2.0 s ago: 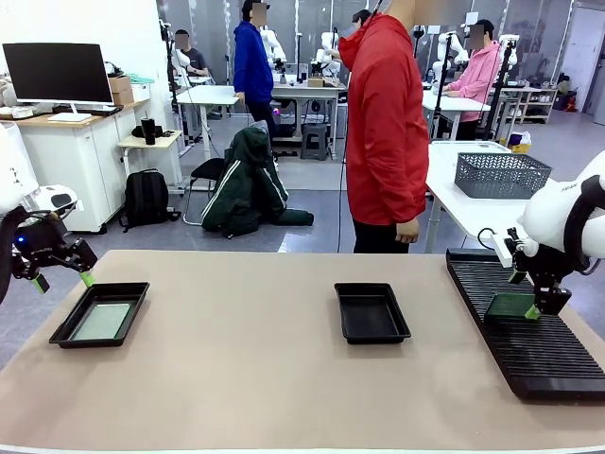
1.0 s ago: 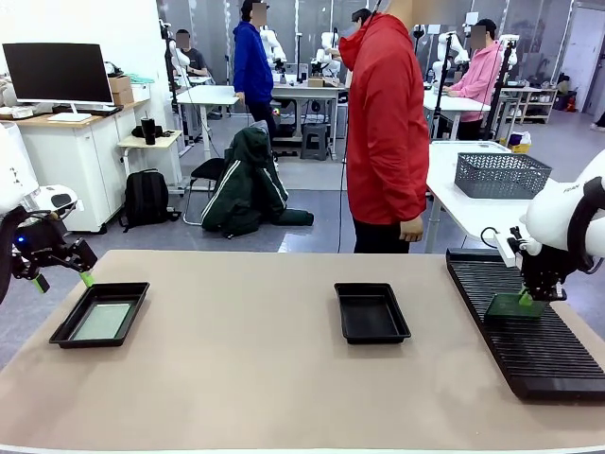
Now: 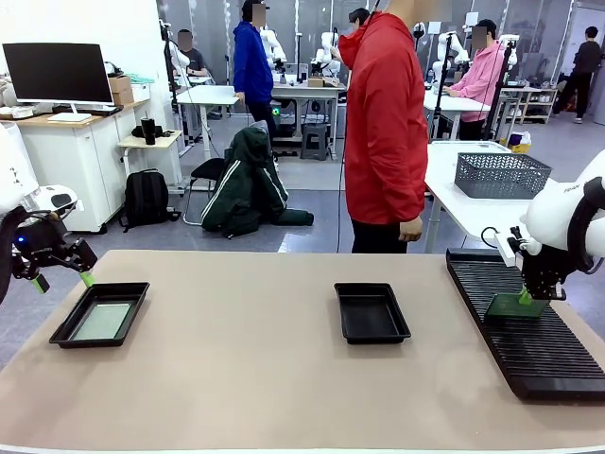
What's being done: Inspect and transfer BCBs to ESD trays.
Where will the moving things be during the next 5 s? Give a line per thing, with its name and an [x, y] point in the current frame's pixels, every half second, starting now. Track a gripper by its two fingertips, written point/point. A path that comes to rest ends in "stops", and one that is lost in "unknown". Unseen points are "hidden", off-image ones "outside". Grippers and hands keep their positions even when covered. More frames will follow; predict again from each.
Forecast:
green circuit board: [516, 307] [517, 305] [555, 254] [590, 187] [599, 154] [599, 151] [589, 151] [546, 166] [469, 206] [417, 247] [385, 277]
robot's right gripper: [524, 301]/[524, 301] [525, 298]/[525, 299] [560, 253]/[560, 254] outside outside outside outside [555, 154]/[554, 154] [476, 199]/[476, 199] [413, 248]/[412, 247] [386, 279]/[385, 279]

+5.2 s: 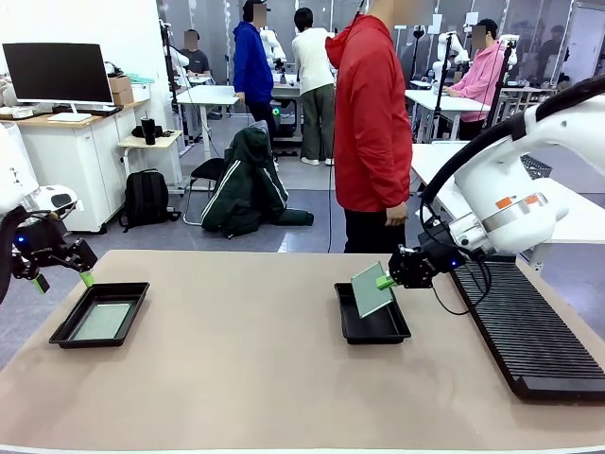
green circuit board: [372, 289] [364, 300] [366, 308] [366, 308] [367, 309] [369, 309] [370, 311] [372, 313] stops
robot's right gripper: [378, 286]/[378, 285] [370, 296]/[369, 296] [372, 305]/[372, 305] [373, 305]/[372, 304] [373, 305]/[372, 304] [375, 306]/[372, 301] [383, 308]/[371, 297] [394, 304]/[369, 289] [421, 291]/[384, 277] [432, 287]/[393, 276] [432, 287]/[393, 276]

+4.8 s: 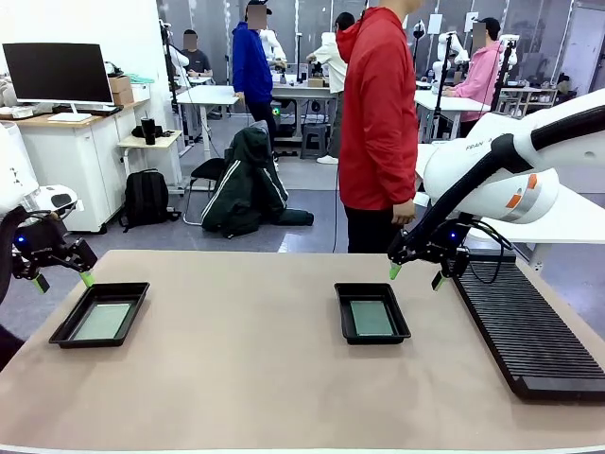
robot's left gripper: [89, 285]/[49, 290] [89, 285]/[49, 290] [89, 285]/[49, 290] [99, 282]/[60, 286] [177, 274]/[137, 280] [277, 271]/[234, 278] [334, 279]/[292, 284] [359, 294]/[319, 296] [358, 310]/[320, 311] stops
robot's right gripper: [432, 287]/[393, 276] [432, 287]/[393, 276] [432, 287]/[393, 276] [434, 286]/[395, 274] [475, 285]/[441, 263] [495, 289]/[462, 268] stops

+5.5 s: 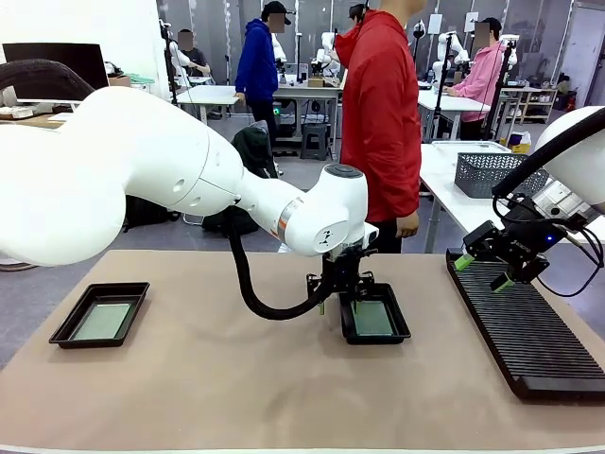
green circuit board: [372, 318] [370, 318] [368, 318] [369, 318] [370, 319] [371, 319] [365, 315] [357, 310] [314, 296] [245, 284] [194, 295]
black plastic tray: [372, 313] [370, 313] [369, 314] [370, 314] [371, 315] [372, 315] [365, 310] [356, 305] [309, 290] [240, 277] [196, 287]
robot's left gripper: [356, 313]/[326, 313] [349, 312]/[331, 313] [340, 314]/[338, 314] [341, 313]/[340, 313] [344, 313]/[342, 314] [343, 313]/[342, 313] [344, 313]/[343, 313] [334, 302]/[333, 302] [292, 289]/[291, 289] [216, 274]/[215, 274] [174, 283]/[173, 284]

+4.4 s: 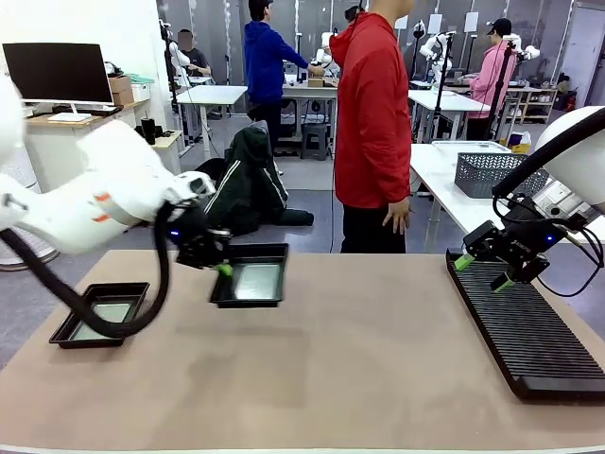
green circuit board: [257, 282] [198, 291] [181, 308] [177, 317] [176, 322] [178, 323] stops
black plastic tray: [251, 275] [199, 284] [182, 300] [179, 309] [177, 315] stops
robot's left gripper: [233, 274]/[232, 274] [178, 281]/[177, 282] [162, 296]/[161, 297] [156, 306]/[155, 306] [154, 312]/[153, 312] [157, 312]/[156, 313] [158, 312]/[157, 313] [159, 311]/[158, 311] [166, 309]/[152, 313] [170, 300]/[145, 306] [166, 281]/[127, 286]

